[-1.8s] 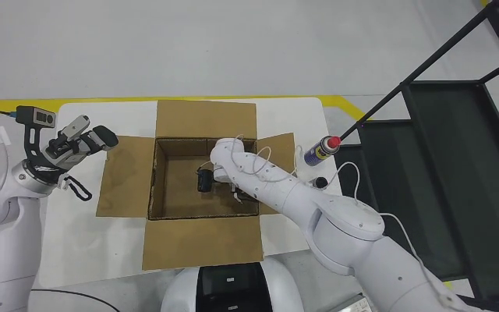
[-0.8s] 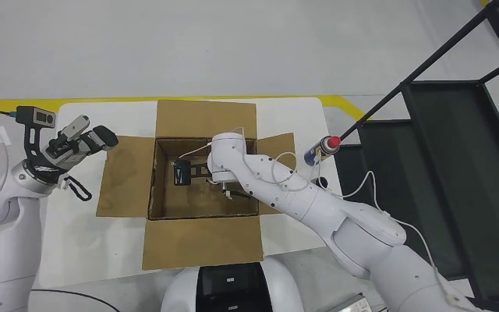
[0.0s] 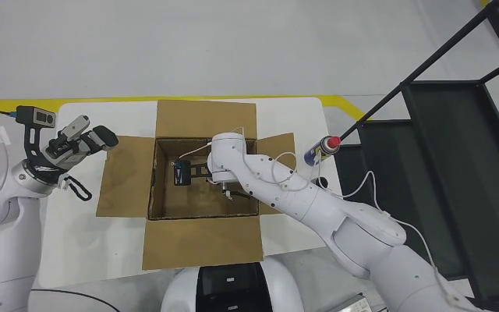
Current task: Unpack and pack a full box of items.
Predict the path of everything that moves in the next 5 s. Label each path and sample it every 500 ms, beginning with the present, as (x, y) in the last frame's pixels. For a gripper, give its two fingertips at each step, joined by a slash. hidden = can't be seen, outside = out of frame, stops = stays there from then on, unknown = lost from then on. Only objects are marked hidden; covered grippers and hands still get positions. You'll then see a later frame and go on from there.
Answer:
white ring: hidden hidden (265, 190) (265, 190) (300, 192) (321, 213) (321, 217) (316, 217) (314, 218) stops
robot's right gripper: (214, 171)/(214, 170) (214, 169)/(214, 169) (263, 183)/(263, 182) (264, 182)/(264, 182) (293, 184)/(293, 183) (325, 208)/(325, 208) (322, 212)/(322, 212) (321, 211)/(321, 211) (303, 225)/(318, 200) (324, 238)/(334, 201) (313, 227)/(323, 205)

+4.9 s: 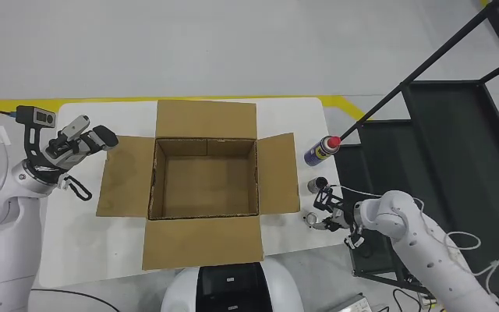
white ring: (310, 219) (310, 220) (310, 220) (312, 214) (315, 207) (318, 200) (300, 191) (281, 183) (263, 174) (245, 179) (227, 183)
robot's right gripper: (313, 229)/(324, 204) (311, 224)/(319, 209) (310, 220)/(316, 208) (310, 218)/(312, 213) (308, 209)/(308, 208) (320, 193)/(321, 192) (308, 176)/(308, 175) (264, 167)/(265, 167) (264, 167)/(265, 167) (251, 173)/(251, 173) (229, 176)/(229, 176)

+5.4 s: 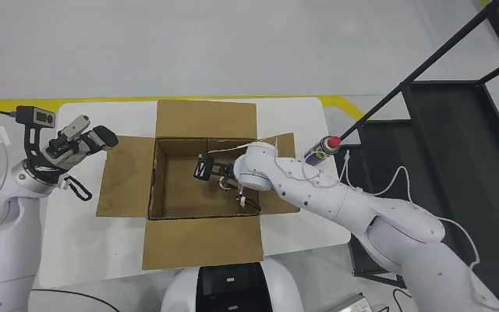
dark metal cylinder: hidden hidden hidden hidden (317, 185) (317, 185) (317, 185) (317, 185) (317, 185) (322, 183) (325, 177)
robot's right gripper: (227, 177)/(227, 176) (225, 185)/(227, 174) (216, 195)/(224, 151) (263, 192)/(278, 141) (311, 204)/(333, 162) (313, 209)/(334, 175) (310, 204)/(332, 174) (307, 200)/(327, 172) (312, 194)/(321, 182) (318, 193)/(328, 179) (326, 180)/(338, 162)

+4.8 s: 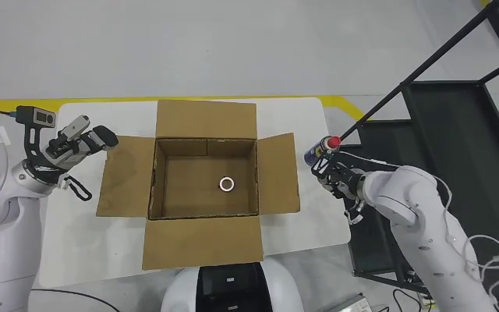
dark metal cylinder: (327, 179) (322, 174) hidden hidden (210, 179) stops
robot's right gripper: (324, 186)/(335, 170) (306, 174)/(316, 152) (244, 179)/(246, 155) (216, 182)/(218, 162) (208, 189)/(210, 171) (206, 193)/(210, 164) (191, 197)/(195, 150) (249, 189)/(263, 137) (305, 177)/(328, 132) (308, 177)/(332, 131) (324, 155)/(357, 125)

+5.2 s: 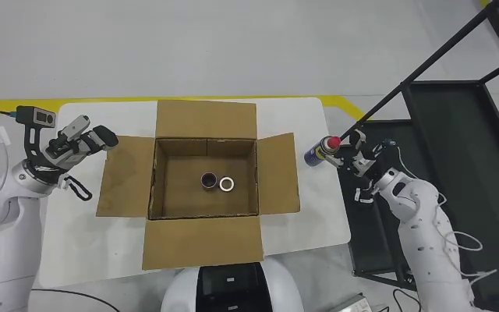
blue WD-40 spray can: (321, 151) (321, 151) (321, 151) (325, 143) (330, 133) (334, 123) (275, 149) (258, 153) (230, 161) (192, 172) (187, 174)
robot's right gripper: (324, 158)/(353, 132) (319, 164)/(346, 141) (311, 161)/(337, 142) (309, 157)/(330, 141) (311, 148)/(323, 138) (324, 133)/(339, 112) (269, 163)/(275, 134) (254, 165)/(258, 139) (223, 170)/(226, 147) (181, 177)/(190, 162) (182, 177)/(190, 162)

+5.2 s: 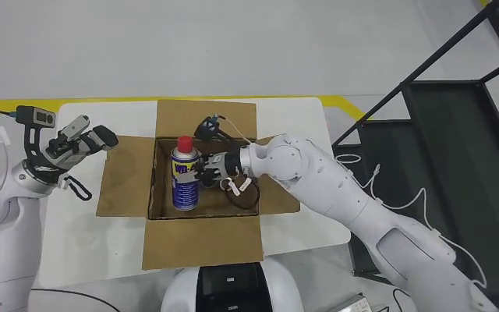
blue WD-40 spray can: (185, 175) (181, 177) (176, 179) (172, 182) (182, 183) (191, 183) stops
robot's left gripper: (116, 130)/(84, 119) (116, 130)/(84, 119) (116, 130)/(84, 119) (116, 130)/(84, 119) (116, 130)/(83, 119) (92, 144)/(71, 134) (123, 148)/(112, 135) (149, 143)/(128, 141) (184, 157)/(182, 149) (189, 159)/(193, 150) (186, 154)/(188, 144)
robot's right gripper: (177, 178)/(187, 165) (164, 179)/(178, 173) (165, 181)/(182, 178) (152, 180)/(185, 175) (159, 180)/(176, 166) (199, 190)/(202, 169) (241, 183)/(244, 160) (272, 170)/(281, 155) (286, 168)/(300, 160) (285, 172)/(296, 169) (235, 184)/(243, 171)

